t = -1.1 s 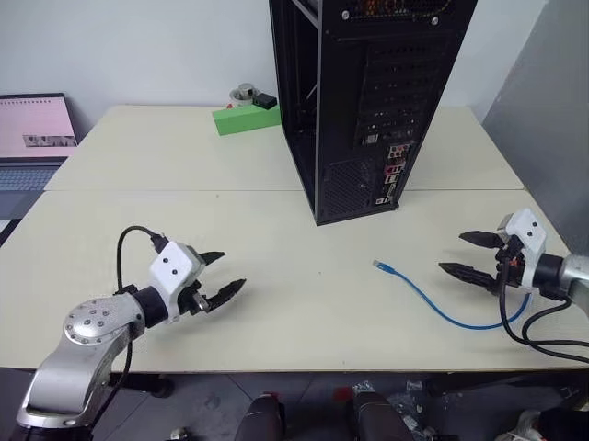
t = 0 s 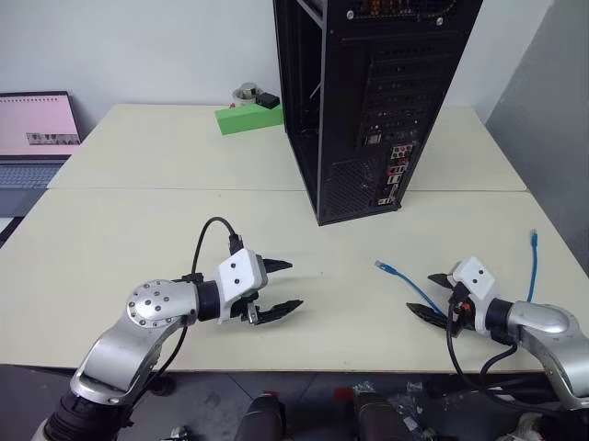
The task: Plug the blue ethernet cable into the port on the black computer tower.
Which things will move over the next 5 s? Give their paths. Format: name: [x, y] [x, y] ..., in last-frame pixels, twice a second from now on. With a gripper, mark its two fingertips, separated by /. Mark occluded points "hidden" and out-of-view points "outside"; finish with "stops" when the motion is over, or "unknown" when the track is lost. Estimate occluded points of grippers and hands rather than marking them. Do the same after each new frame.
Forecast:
blue ethernet cable: [469, 294] [469, 294] [469, 294] [470, 293] [470, 292] [453, 289] [432, 287] [427, 287] stops
left gripper: [293, 266]/[303, 301] [302, 266]/[311, 302] [311, 261]/[318, 295] [314, 262]/[320, 297] [316, 263]/[322, 299] [324, 264]/[328, 299] [334, 271]/[335, 296] [336, 281]/[335, 289] [334, 279]/[333, 291] [328, 273]/[330, 295] [327, 275]/[328, 289]
right gripper: [427, 277]/[406, 304] [407, 275]/[395, 290] [379, 272]/[378, 276] [387, 275]/[386, 279] [395, 278]/[394, 282] [376, 280]/[375, 284] [352, 281]/[352, 287] [349, 281]/[349, 287] [348, 281]/[348, 287] [350, 280]/[349, 287] [358, 274]/[356, 291]

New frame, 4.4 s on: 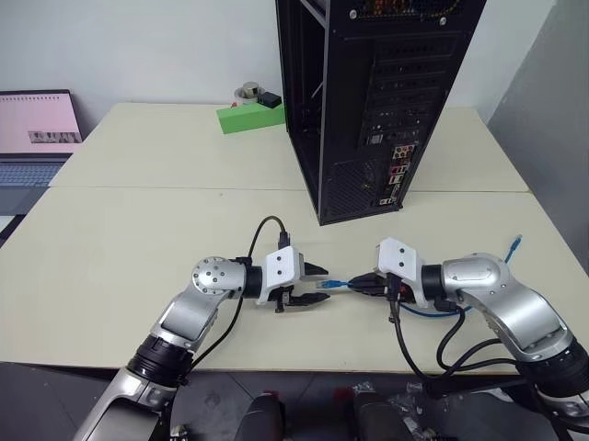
blue ethernet cable: [426, 287] [426, 286] [425, 285] [423, 283] [421, 282] [421, 284] [429, 285] [445, 263] [462, 249] [465, 245] [463, 244]
left gripper: [329, 273]/[330, 296] [328, 274]/[328, 290] [327, 276]/[326, 285] [327, 266]/[321, 279] [328, 264]/[321, 278] [328, 264]/[321, 278] [315, 254]/[316, 280] [329, 224]/[352, 249] [336, 209]/[371, 228] [335, 206]/[372, 222] [334, 204]/[370, 221]
right gripper: [348, 281]/[348, 287] [356, 275]/[355, 290] [364, 269]/[362, 294] [345, 267]/[337, 290] [328, 269]/[320, 288] [327, 271]/[323, 279] [343, 261]/[342, 266] [381, 209]/[378, 215] [403, 180]/[398, 186] [404, 175]/[399, 181] [402, 175]/[397, 180]

